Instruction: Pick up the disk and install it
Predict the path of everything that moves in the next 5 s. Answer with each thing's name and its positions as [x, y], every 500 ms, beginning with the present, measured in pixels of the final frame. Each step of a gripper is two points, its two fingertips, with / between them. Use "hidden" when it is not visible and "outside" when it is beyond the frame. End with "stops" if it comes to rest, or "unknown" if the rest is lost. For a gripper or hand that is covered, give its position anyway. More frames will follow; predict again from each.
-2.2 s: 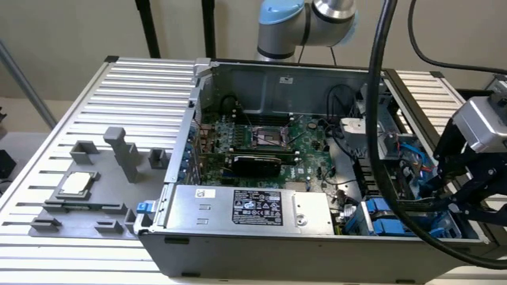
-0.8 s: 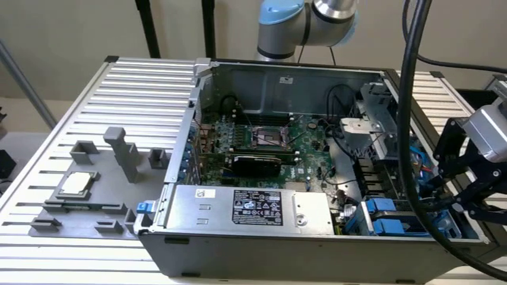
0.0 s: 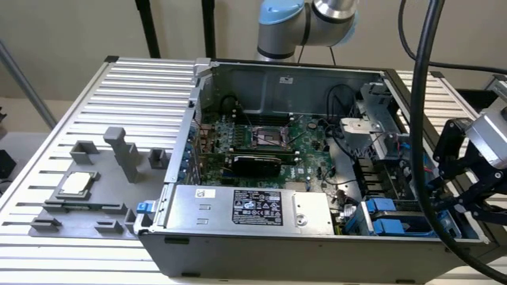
gripper: [431, 165]/[470, 223] [442, 196]/[442, 196] [442, 195]/[442, 195] [442, 195]/[442, 195] [439, 195]/[439, 195] [429, 195]/[429, 195] [423, 195]/[423, 195] [423, 196]/[423, 196] stops

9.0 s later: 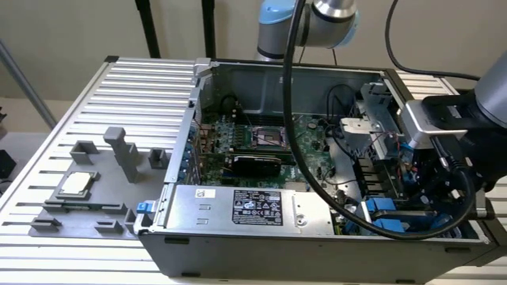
gripper: [421, 198]/[421, 198] [420, 197]/[420, 197] [419, 198]/[419, 198] [412, 170]/[436, 224] [414, 168]/[439, 222] [420, 160]/[446, 216] [423, 156]/[451, 211] stops

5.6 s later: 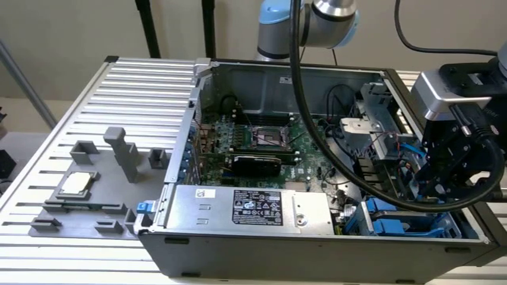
gripper: [425, 153]/[452, 209] [426, 150]/[454, 206] [425, 149]/[453, 205] [423, 149]/[451, 206] [422, 150]/[449, 207] [428, 183]/[428, 183] [427, 184]/[427, 184] [422, 185]/[422, 185] [420, 188]/[420, 188] stops

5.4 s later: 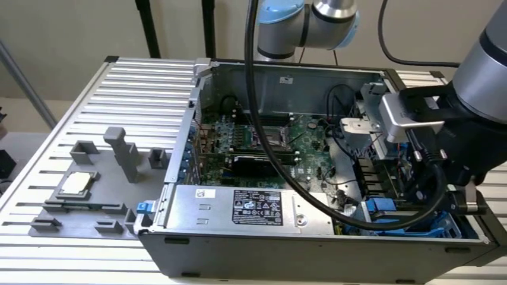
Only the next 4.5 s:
gripper: [419, 193]/[419, 193] [419, 195]/[419, 195] [418, 196]/[418, 196] [416, 197]/[416, 197] [415, 198]/[415, 198] [415, 199]/[415, 199] [408, 168]/[431, 223] [410, 162]/[434, 218] [407, 157]/[431, 214] [403, 157]/[425, 213]

